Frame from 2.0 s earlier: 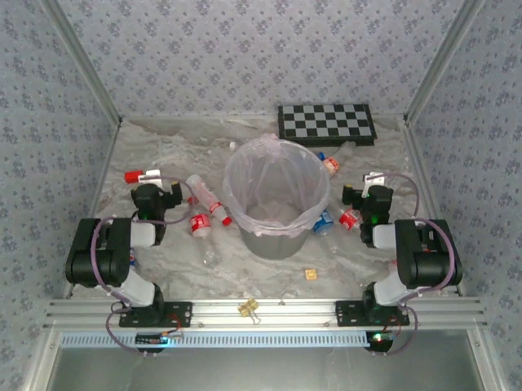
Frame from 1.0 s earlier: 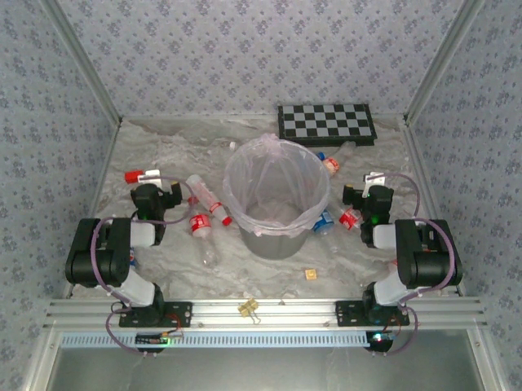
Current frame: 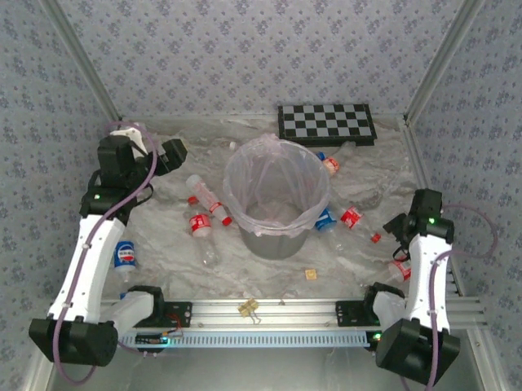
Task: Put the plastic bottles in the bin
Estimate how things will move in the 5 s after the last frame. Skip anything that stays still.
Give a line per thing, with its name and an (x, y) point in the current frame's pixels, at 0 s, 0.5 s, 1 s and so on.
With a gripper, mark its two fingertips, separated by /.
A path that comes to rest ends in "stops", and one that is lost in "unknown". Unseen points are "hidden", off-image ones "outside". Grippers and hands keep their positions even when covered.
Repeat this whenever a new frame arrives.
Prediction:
clear bottle with red label: (395, 272) (395, 270) (395, 262) (400, 232) (390, 156) (311, 145) (284, 182) (280, 203) (273, 217) stops
robot's left gripper: (154, 156)/(180, 145) (159, 159)/(185, 148) (164, 160)/(189, 150) (166, 159)/(190, 149) (207, 160)/(230, 158) (226, 171)/(244, 171) (230, 173)/(241, 172) (233, 172)/(240, 171) stops
robot's right gripper: (396, 233)/(419, 259) (397, 246)/(412, 275) (397, 249)/(410, 272) (410, 221)/(419, 237) (401, 121)/(413, 134) (292, 123)/(307, 125) (264, 176)/(280, 168) (260, 197)/(277, 187) (257, 192)/(285, 175) (348, 168)/(383, 169) (342, 210)/(369, 215)

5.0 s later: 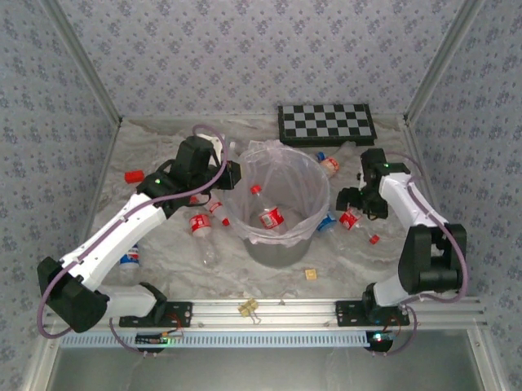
clear bottle with red label: (349, 218) (350, 216) (360, 213) (365, 162) (289, 157) (276, 191) (281, 205) (284, 206) stops
blue-label bottle with white cap: (329, 226) (325, 228) (323, 227) (323, 227) (323, 227) (323, 227) (323, 227) (323, 227) (323, 227) (327, 224) (337, 215)
robot's right gripper: (343, 210)/(370, 215) (337, 214)/(360, 220) (354, 207)/(365, 211) (358, 154)/(369, 159) (278, 158)/(288, 155) (269, 204)/(279, 197) (266, 216)/(287, 201) (269, 190)/(296, 173) (353, 157)/(381, 167) (329, 219)/(345, 229) (315, 222)/(331, 232)

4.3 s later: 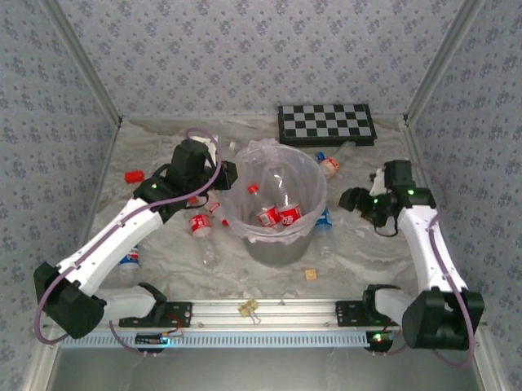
blue-label bottle with white cap: (323, 227) (333, 218) (343, 209) (353, 200) (341, 158) (326, 142) (303, 167) (281, 191) (272, 202) (272, 204) (272, 207)
robot's right gripper: (342, 204)/(360, 214) (316, 221)/(335, 232) (321, 221)/(334, 229) (344, 200)/(356, 205) (357, 142)/(371, 146) (297, 142)/(309, 140) (270, 188)/(282, 182) (270, 203)/(282, 199) (266, 213)/(278, 210) (260, 214)/(283, 209) (263, 179)/(288, 175)

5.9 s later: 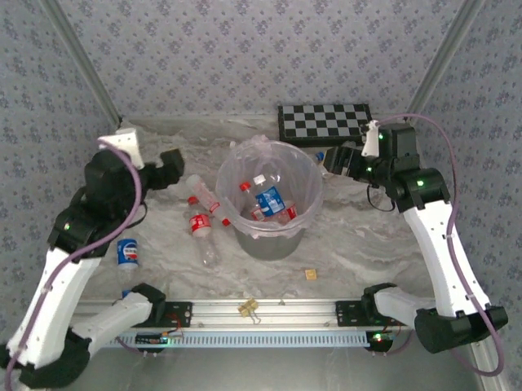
Pepsi bottle with blue cap: (127, 257) (126, 257) (126, 257) (125, 257) (124, 252) (135, 223) (166, 165) (227, 159) (247, 156) (253, 158) (255, 176)
robot's left gripper: (143, 157)/(179, 151) (171, 226)/(198, 216) (120, 233)/(149, 215) (107, 259)/(128, 233) (111, 251)/(129, 232) (113, 222)/(122, 211) (149, 138)/(159, 133) (230, 135)/(236, 137) (247, 129)/(253, 132) (212, 131)/(233, 138) (208, 173)/(220, 171)
robot's right gripper: (328, 158)/(351, 164) (331, 160)/(355, 167) (331, 159)/(354, 167) (335, 152)/(357, 160) (349, 154)/(373, 162) (352, 155)/(376, 163) (318, 131)/(334, 136) (251, 119)/(264, 113) (244, 114)/(255, 110) (271, 95)/(284, 92) (263, 121)/(278, 116)

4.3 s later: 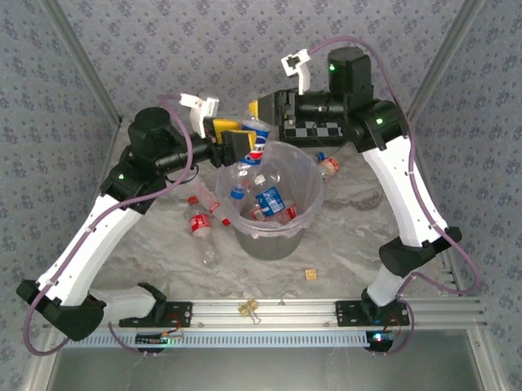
Pepsi bottle with blue cap: (252, 152) (254, 169) (256, 186) (258, 204) (251, 212) stops
clear bottle with red label: (202, 232) (202, 232) (202, 232) (202, 232) (202, 232) (202, 232) (202, 232) (202, 231) (199, 227) (197, 222) (193, 178)
robot's left gripper: (239, 126)/(254, 134) (198, 153)/(214, 153) (210, 174)/(219, 172) (214, 172)/(220, 170) (216, 170)/(220, 169) (217, 168)/(221, 167) (207, 157)/(222, 155) (182, 198)/(202, 191) (197, 251)/(217, 239) (199, 246)/(208, 240) (192, 191)/(201, 190)
robot's right gripper: (252, 107)/(263, 104) (271, 101)/(285, 96) (256, 156)/(269, 150) (248, 178)/(262, 173) (257, 165)/(275, 159) (251, 185)/(256, 183) (261, 170)/(269, 168) (291, 148)/(305, 147) (306, 150)/(326, 151) (306, 150)/(325, 152) (268, 136)/(286, 131)

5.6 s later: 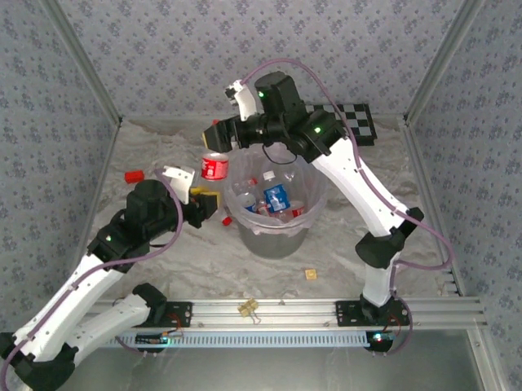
clear bottle with red label: (214, 169) (219, 159) (232, 162) (254, 183) (271, 203) (265, 219) stops
robot's left gripper: (209, 191)/(218, 194) (207, 189)/(221, 196) (194, 170)/(218, 176) (210, 173)/(235, 174) (212, 177)/(236, 176) (213, 176)/(236, 175) (214, 174)/(237, 174) (215, 174)/(238, 175) (206, 172)/(230, 173) (205, 170)/(229, 170) (215, 170)/(232, 170)
robot's right gripper: (205, 138)/(224, 130) (210, 134)/(218, 132) (265, 93)/(273, 91) (279, 126)/(287, 123) (263, 181)/(270, 178) (257, 181)/(276, 171) (263, 167)/(271, 163) (339, 132)/(357, 137) (345, 148)/(363, 164) (340, 144)/(353, 161) (344, 143)/(353, 154)

